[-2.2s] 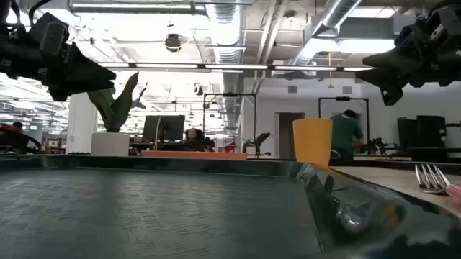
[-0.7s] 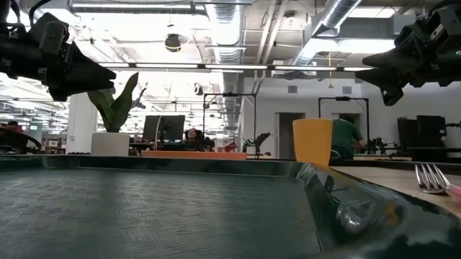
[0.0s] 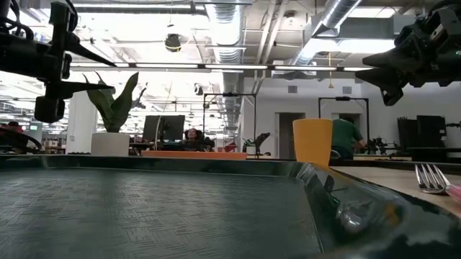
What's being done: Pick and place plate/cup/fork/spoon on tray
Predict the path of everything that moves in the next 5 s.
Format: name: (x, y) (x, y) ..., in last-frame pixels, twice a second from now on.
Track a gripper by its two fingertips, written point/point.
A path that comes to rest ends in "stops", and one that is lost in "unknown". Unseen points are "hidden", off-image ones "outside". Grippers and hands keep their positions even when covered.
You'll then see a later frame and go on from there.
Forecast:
orange plate: (194, 155) (194, 155) (194, 155) (194, 155) (194, 155) (194, 155) (194, 155) (193, 155) (193, 155) (213, 102) (135, 55)
robot's left gripper: (114, 87)/(117, 69) (115, 81)/(118, 63) (120, 4)/outside outside (161, 28)/(173, 0) (150, 86)/(168, 74) (139, 141)/(157, 141) (141, 156)/(162, 152) (144, 163)/(146, 162) (177, 126)/(177, 126) (70, 61)/(70, 61)
robot's right gripper: (364, 62)/(357, 75) (360, 60)/(356, 77) (355, 64)/(353, 81) (358, 40)/(354, 58) outside/(351, 15) (320, 48)/(328, 63) (321, 43)/(328, 60) (322, 42)/(329, 59) (321, 43)/(329, 60) (322, 44)/(330, 61) (325, 49)/(333, 65)

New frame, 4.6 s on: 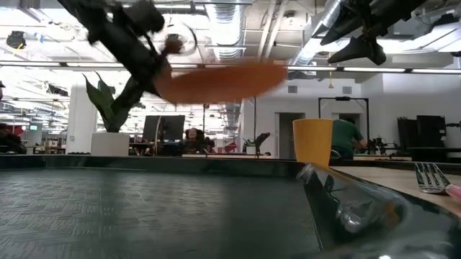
orange plate: (220, 83) (104, 45) (46, 92) (33, 145) (35, 157) (39, 161) stops
yellow cup: (313, 143) (313, 143) (313, 143) (313, 143) (313, 143) (313, 143) (313, 143) (313, 143) (313, 143) (312, 142) (308, 135)
robot's left gripper: (177, 103)/(177, 103) (39, 55)/(39, 55) outside outside outside outside (82, 62)/(92, 39) (214, 57)/(227, 40) (275, 98)/(289, 85) (286, 132)/(301, 124) (291, 130)/(291, 130)
robot's right gripper: (323, 46)/(331, 62) (325, 49)/(333, 65) (325, 49)/(333, 65) (326, 50)/(334, 66) (326, 50)/(334, 66) (326, 50)/(334, 66) (330, 56)/(338, 70) (354, 82)/(367, 92) (354, 84)/(368, 93) stops

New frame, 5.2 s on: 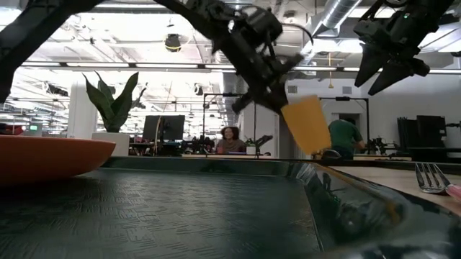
yellow cup: (308, 125) (205, 60) (89, 109) (76, 132) (76, 138) (73, 139) stops
robot's left gripper: (290, 117)/(290, 117) (202, 54)/(202, 54) (90, 92)/(90, 92) (69, 118)/(69, 118) (74, 118)/(74, 118) (69, 115)/(80, 113) (91, 82)/(103, 75) (188, 8)/outside (298, 83)/(311, 59) (387, 134)/(412, 117) (407, 148)/(435, 135)
robot's right gripper: (356, 85)/(370, 93) (355, 84)/(369, 92) (353, 84)/(368, 91) (354, 85)/(368, 92) (354, 85)/(368, 92) (354, 85)/(368, 92) (354, 85)/(368, 92) (360, 86)/(373, 94) (364, 88)/(378, 96) (367, 87)/(381, 96) (371, 87)/(384, 96)

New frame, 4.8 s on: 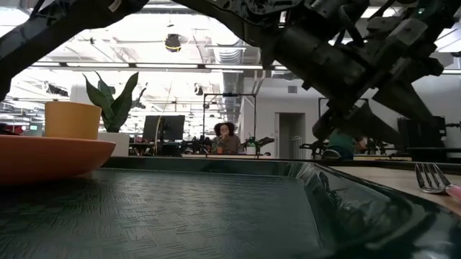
fork with pink handle: (442, 186) (442, 186) (447, 186) (452, 186) (451, 186) (451, 186) (431, 159) (380, 94) (330, 28) hidden hidden
robot's left gripper: (408, 143)/(436, 128) (415, 151)/(444, 142) (426, 168)/(447, 159) (436, 165)/(436, 165) (427, 165)/(438, 160) (443, 165)/outside (447, 182)/outside (446, 168)/(447, 168) (397, 19)/(397, 19) outside (226, 73)/(226, 73)
robot's right gripper: (371, 87)/(384, 96) (370, 87)/(384, 96) (371, 88)/(384, 96) (372, 88)/(384, 96) (378, 90)/(391, 98) (379, 89)/(391, 97) (378, 88)/(390, 96) (378, 88)/(391, 96) (392, 84)/(405, 92) (386, 70)/(398, 81) (384, 69)/(397, 80)

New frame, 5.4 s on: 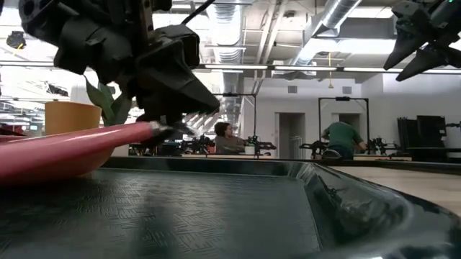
fork with pink handle: (101, 141) (103, 161) (104, 180) (105, 194) stops
robot's left gripper: (221, 109)/(221, 109) (220, 129)/(220, 129) (213, 141)/(213, 141) (200, 163)/(204, 154) (214, 150)/(222, 136) (269, 63)/(277, 47) (276, 35)/(283, 20) (271, 39)/(276, 24) (267, 44)/(273, 31) (266, 38)/(268, 21) outside
robot's right gripper: (384, 69)/(397, 80) (384, 69)/(397, 80) (385, 70)/(398, 81) (385, 70)/(398, 81) (385, 70)/(398, 81) (420, 94)/(435, 105) outside outside outside (444, 112)/(444, 112) outside

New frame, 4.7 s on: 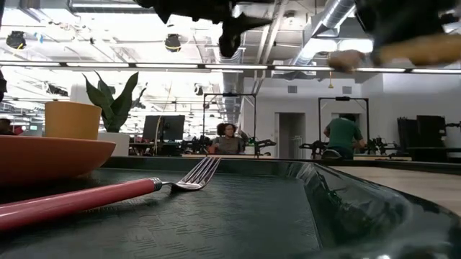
spoon with yellow handle: (405, 53) hidden hidden hidden hidden (324, 1) (262, 65) (217, 113) (180, 153) (143, 193) (154, 194)
robot's left gripper: (273, 23)/(274, 6) outside outside outside outside outside (250, 50)/(250, 50) (236, 26)/(236, 26) (270, 74)/(270, 74) (266, 119)/(266, 119) (267, 127)/(266, 126)
robot's right gripper: (376, 56)/(376, 56) outside outside outside outside outside (330, 15)/(340, 46) (350, 32)/(359, 60) (385, 43)/(389, 70) (401, 46)/(402, 73) (400, 58)/(403, 80)

